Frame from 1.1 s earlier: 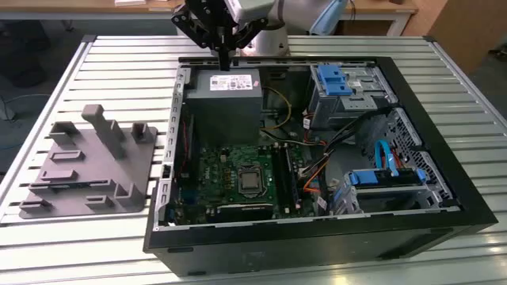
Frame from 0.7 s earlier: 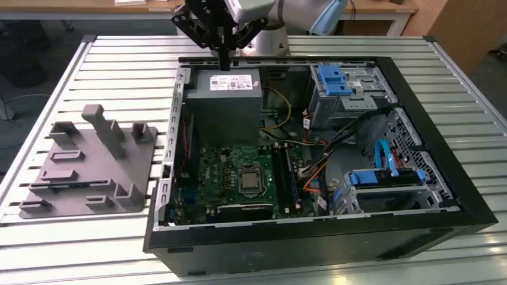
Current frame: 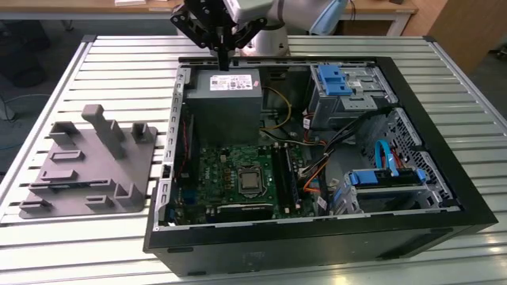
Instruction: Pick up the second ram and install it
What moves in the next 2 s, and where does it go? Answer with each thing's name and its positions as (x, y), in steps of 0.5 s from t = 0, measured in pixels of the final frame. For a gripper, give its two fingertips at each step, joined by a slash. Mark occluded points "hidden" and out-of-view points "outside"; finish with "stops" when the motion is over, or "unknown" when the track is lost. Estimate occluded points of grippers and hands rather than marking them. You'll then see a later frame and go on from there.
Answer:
gripper: (224, 71)/(224, 71) (218, 71)/(218, 71) (209, 72)/(209, 72) (197, 72)/(197, 72) (189, 73)/(188, 73)

